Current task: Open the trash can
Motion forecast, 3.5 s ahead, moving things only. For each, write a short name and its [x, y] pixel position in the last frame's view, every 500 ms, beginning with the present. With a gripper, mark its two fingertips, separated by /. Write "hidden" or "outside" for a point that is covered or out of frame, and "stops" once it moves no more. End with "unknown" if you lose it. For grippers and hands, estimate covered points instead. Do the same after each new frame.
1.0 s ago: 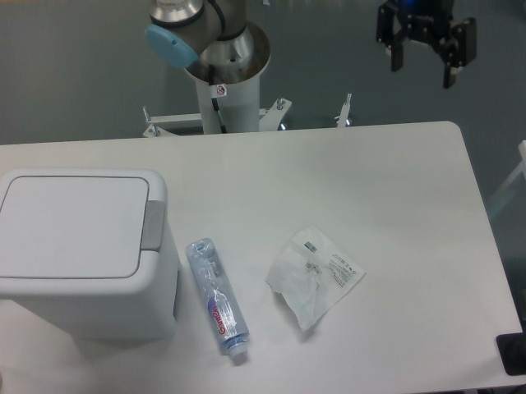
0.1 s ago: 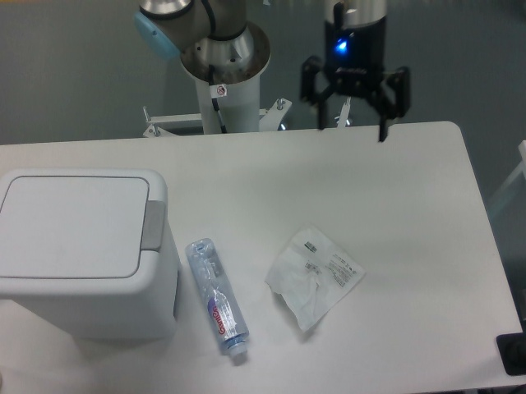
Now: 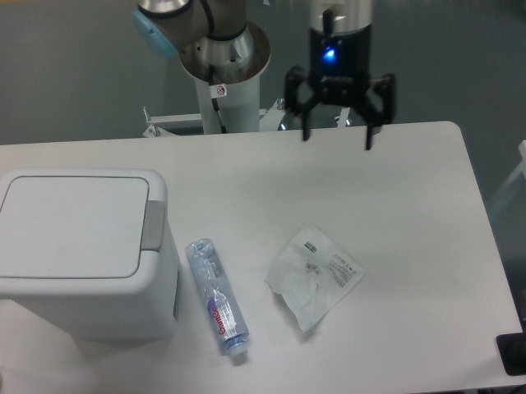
white trash can lid: [72, 227] [72, 227] [72, 227] [72, 227] [72, 227] [58, 220] [8, 199] [8, 205]
gripper: [366, 149]/[308, 142] [286, 175]/[223, 168] [232, 211]/[169, 201] [218, 228]/[155, 217] [218, 239]/[155, 228] [220, 243]/[158, 232] [222, 246]/[159, 235] [246, 234]/[179, 224]

